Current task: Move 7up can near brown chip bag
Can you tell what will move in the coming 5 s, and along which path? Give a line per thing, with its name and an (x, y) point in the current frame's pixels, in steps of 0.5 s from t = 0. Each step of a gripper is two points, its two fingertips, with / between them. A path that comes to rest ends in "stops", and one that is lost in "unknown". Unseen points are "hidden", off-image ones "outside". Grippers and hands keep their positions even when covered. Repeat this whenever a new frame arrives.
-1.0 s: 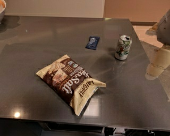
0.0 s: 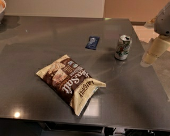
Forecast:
7up can: (123, 48) (123, 48) (123, 48) (123, 48) (123, 48) (123, 48) (123, 47) (121, 48) (117, 51) (111, 58) (107, 64)
robot gripper: (143, 65)/(145, 26) (140, 60)/(143, 26) (136, 55)/(142, 26) (132, 54)/(139, 29) (129, 55)/(135, 31) (127, 53)/(131, 34) (124, 51)/(128, 37) (121, 51)/(124, 40) (117, 54)/(120, 42) (112, 62)/(114, 49) (109, 68)/(109, 54)

